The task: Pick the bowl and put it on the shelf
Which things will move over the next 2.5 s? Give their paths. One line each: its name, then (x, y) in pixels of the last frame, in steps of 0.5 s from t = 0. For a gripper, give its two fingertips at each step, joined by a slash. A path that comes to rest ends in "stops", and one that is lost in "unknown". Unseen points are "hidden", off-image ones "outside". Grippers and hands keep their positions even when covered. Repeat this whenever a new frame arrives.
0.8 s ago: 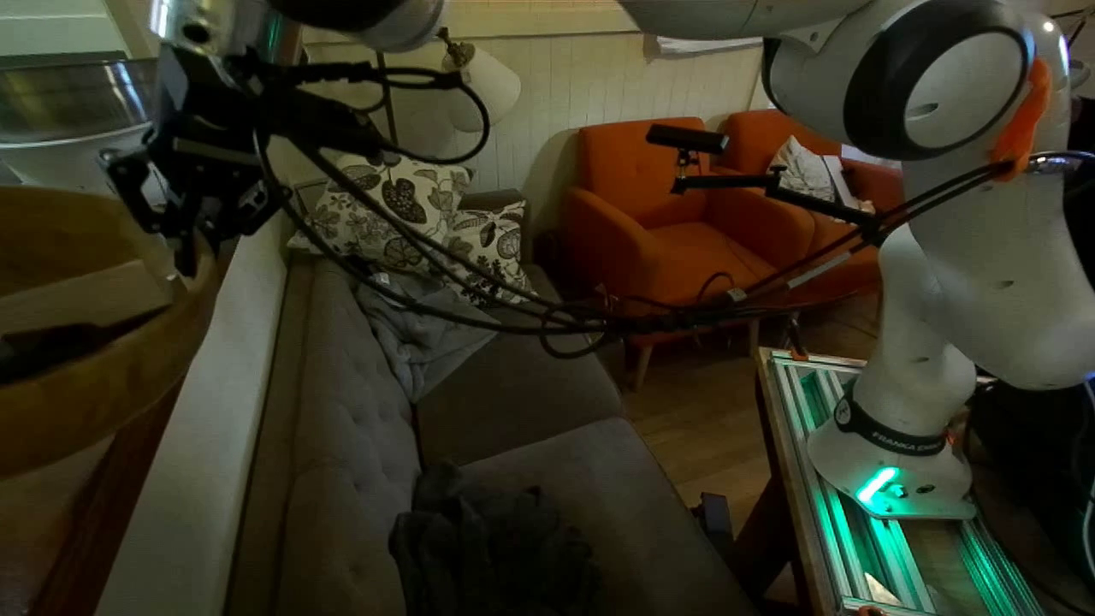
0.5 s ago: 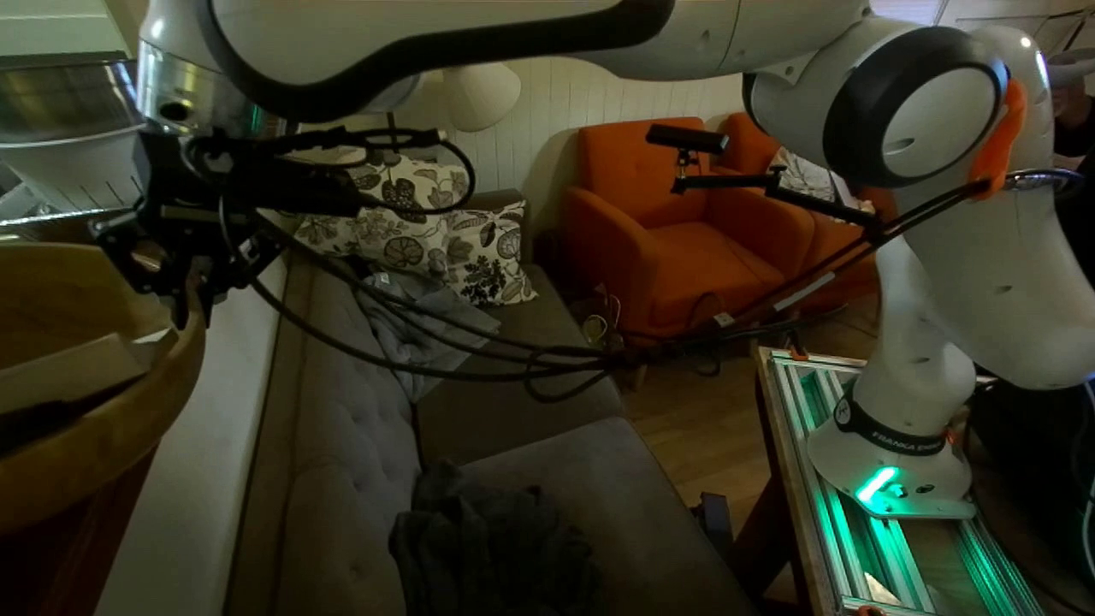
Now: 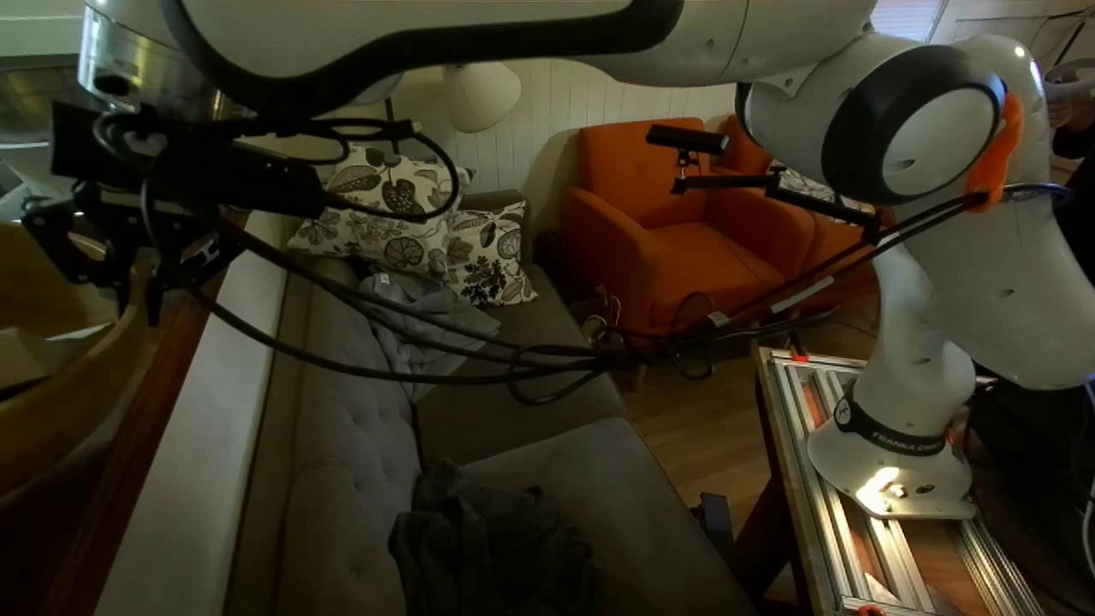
wooden bowl: (27, 363) (22, 374) (15, 387) stops
gripper: (148, 317)/(127, 317) (145, 331)/(125, 332) (134, 346)/(113, 348) (122, 335)/(93, 336) (92, 252)/outside (114, 188)/outside

